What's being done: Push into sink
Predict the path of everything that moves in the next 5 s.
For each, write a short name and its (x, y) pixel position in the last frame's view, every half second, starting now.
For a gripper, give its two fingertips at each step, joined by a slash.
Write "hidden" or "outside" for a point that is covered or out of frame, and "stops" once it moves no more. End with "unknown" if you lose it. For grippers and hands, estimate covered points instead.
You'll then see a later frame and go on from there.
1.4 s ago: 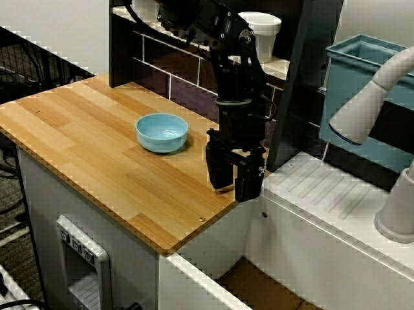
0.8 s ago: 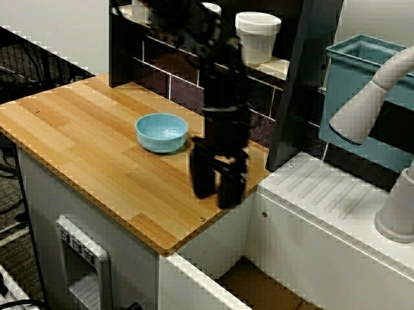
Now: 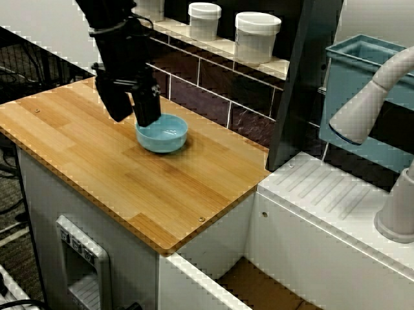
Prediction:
light blue bowl: (162, 133) (162, 133) (162, 133) (162, 133) (174, 139) (198, 156) (256, 206) (250, 260) (250, 275) stops
large white lidded tub: (257, 37) (257, 37) (257, 37) (257, 37) (257, 37) (260, 38) (274, 42) stops
black robot gripper: (121, 118)/(148, 123) (117, 99)/(142, 108) (112, 87)/(136, 98) (106, 85)/(127, 98) (127, 105)/(147, 118) (159, 132)/(179, 146) (216, 166)/(237, 183) (251, 187)/(271, 209) (256, 190)/(276, 213) stops

